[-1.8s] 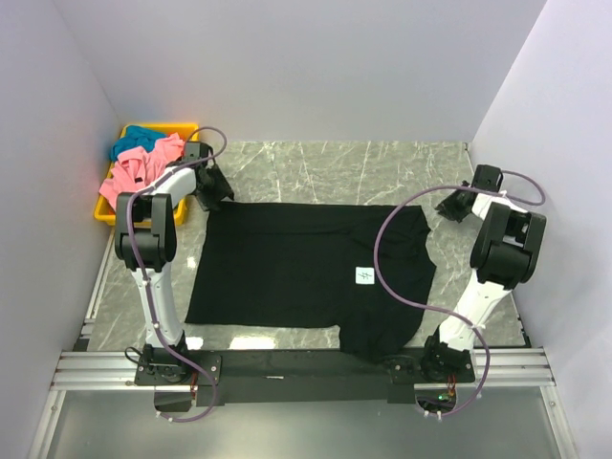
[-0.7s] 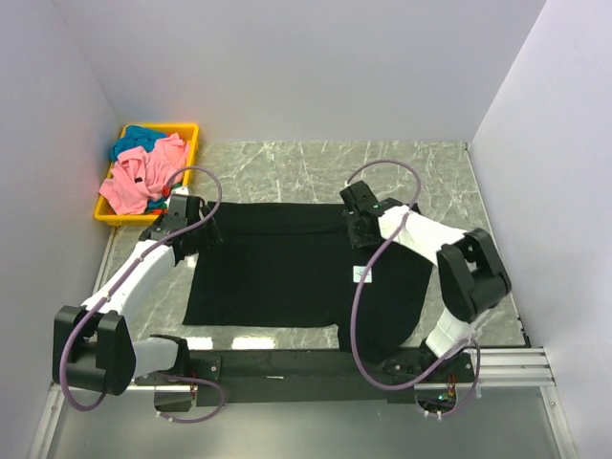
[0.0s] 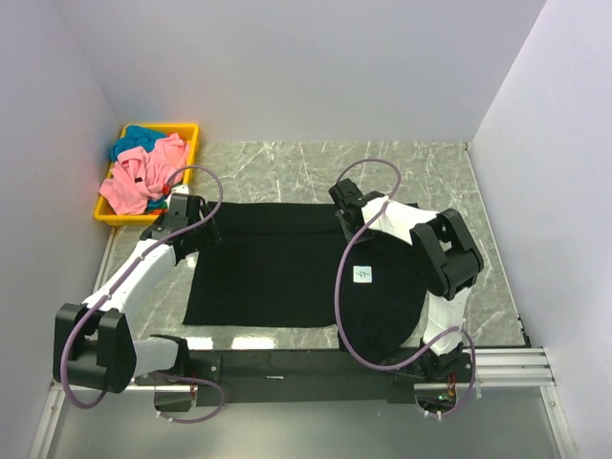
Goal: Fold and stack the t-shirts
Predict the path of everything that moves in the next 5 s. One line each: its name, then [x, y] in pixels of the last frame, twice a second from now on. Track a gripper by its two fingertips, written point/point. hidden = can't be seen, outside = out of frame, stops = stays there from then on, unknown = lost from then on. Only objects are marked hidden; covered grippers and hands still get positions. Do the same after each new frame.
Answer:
robot's right gripper: [357, 243]/[363, 241] [363, 239]/[363, 239] [351, 236]/[352, 236] [363, 237]/[369, 235] [339, 246]/[347, 240] [345, 248]/[352, 242] [353, 243]/[359, 238] [359, 238]/[366, 234] [369, 239]/[372, 237] [366, 242]/[366, 242] [351, 247]/[351, 247]

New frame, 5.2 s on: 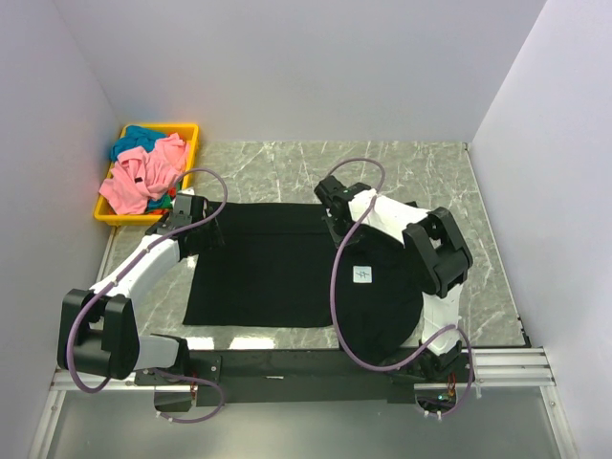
robot's right gripper: [347, 251]/[347, 251] [341, 250]/[348, 250] [399, 254]/[406, 258] [396, 259]/[402, 263] [396, 262]/[396, 262] [398, 263]/[398, 263] [392, 274]/[392, 274] [384, 260]/[391, 263] [342, 257]/[352, 253] [337, 259]/[345, 255] [341, 257]/[345, 255]

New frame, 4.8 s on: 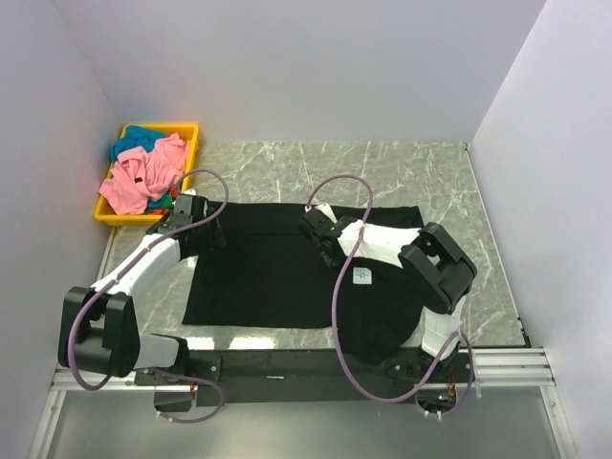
black t-shirt: [314, 272] [314, 272] [314, 272] [314, 272] [314, 272] [314, 271] [313, 270] [319, 255] [324, 241] stops
robot's left gripper: [194, 251]/[219, 243] [194, 251]/[219, 243] [194, 251]/[219, 243] [209, 215]/[233, 206] [219, 215]/[240, 208] [216, 218]/[237, 210] [216, 216]/[236, 208] [222, 204]/[240, 195] [230, 186]/[252, 175] [201, 186]/[227, 172] [194, 275]/[216, 262]
robot's right gripper: [339, 258]/[345, 255] [343, 255]/[343, 255] [330, 247]/[331, 247] [381, 200]/[394, 204] [405, 203]/[414, 212] [412, 205]/[419, 215] [414, 211]/[414, 211] [422, 195]/[422, 195] [427, 172]/[432, 178] [425, 182]/[441, 193] [402, 245]/[419, 254]

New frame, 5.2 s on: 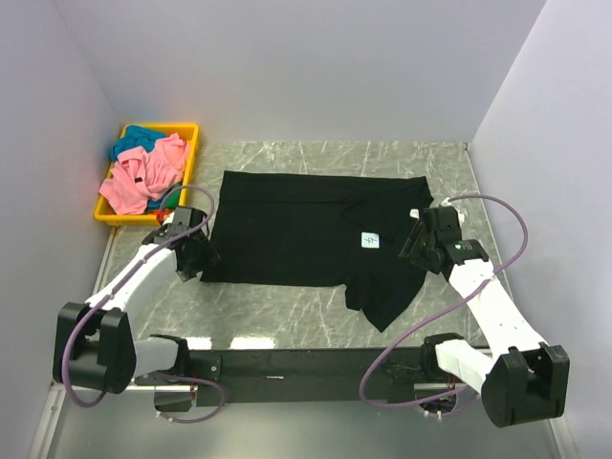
black t-shirt: [325, 237] [325, 237] [325, 237] [325, 237] [325, 237] [325, 235] [326, 231] [328, 225] [329, 220] stops
robot's left gripper: [196, 274]/[214, 263] [196, 281]/[213, 270] [206, 277]/[206, 277] [206, 277]/[206, 277] [206, 277]/[206, 277] [196, 268]/[196, 268] [200, 244]/[200, 244] [208, 221]/[208, 221] [211, 215]/[211, 215] [213, 217]/[214, 217] [204, 213]/[219, 204]
robot's right gripper: [404, 254]/[421, 262] [406, 260]/[423, 268] [415, 268]/[431, 278] [417, 274]/[429, 284] [417, 274]/[424, 280] [423, 274]/[423, 274] [425, 255]/[425, 255] [423, 238]/[423, 238] [422, 235]/[422, 235] [420, 235]/[420, 235] [419, 217]/[429, 224]

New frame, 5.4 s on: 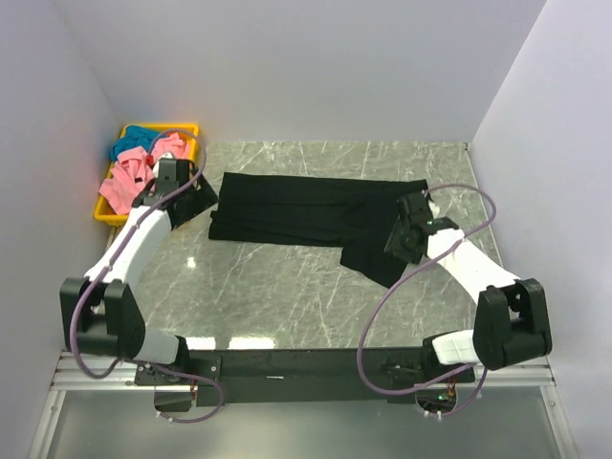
robot's left gripper: [188, 217]/[214, 200] [183, 240]/[209, 226] [183, 237]/[207, 224] [183, 239]/[208, 227] [185, 241]/[208, 228] [185, 241]/[208, 229] [185, 242]/[209, 230] stops
robot's right gripper: [391, 253]/[404, 259] [383, 278]/[395, 283] [390, 264]/[390, 264] [382, 199]/[382, 199] [389, 193]/[389, 193] [394, 188]/[397, 190] [393, 181]/[405, 187] [392, 192]/[401, 196] [347, 181]/[358, 182] [347, 192]/[355, 191] [345, 192]/[351, 191]

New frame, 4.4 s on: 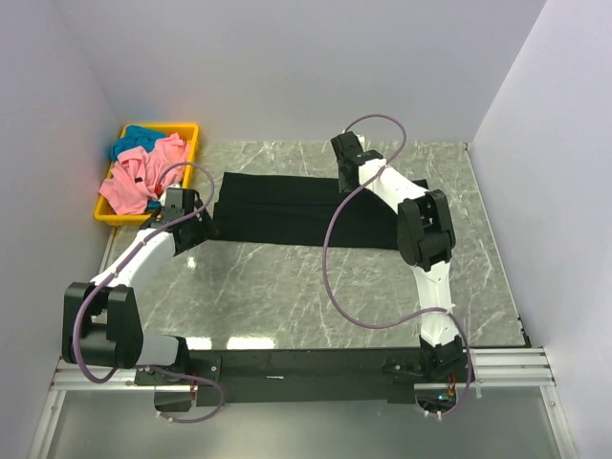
black t-shirt: [323, 211] [323, 211] [323, 211] [323, 211] [323, 211] [323, 211] [323, 211] [323, 211] [323, 211] [324, 213] [326, 229]
robot's left gripper: [187, 246]/[212, 233] [187, 246]/[212, 233] [187, 246]/[212, 233] [187, 246]/[212, 233] [187, 246]/[212, 233] [187, 246]/[212, 233] [192, 247]/[217, 234] [200, 255]/[223, 236] [207, 247]/[226, 229] [212, 234]/[217, 229] [212, 254]/[212, 254]
robot's right gripper: [348, 191]/[357, 190] [343, 193]/[351, 192] [347, 194]/[350, 194] [347, 196]/[349, 196] [344, 196]/[344, 196] [336, 191]/[341, 191] [390, 202]/[402, 207] [428, 245]/[437, 260] [424, 237]/[429, 250] [428, 248]/[428, 248] [442, 256]/[442, 256]

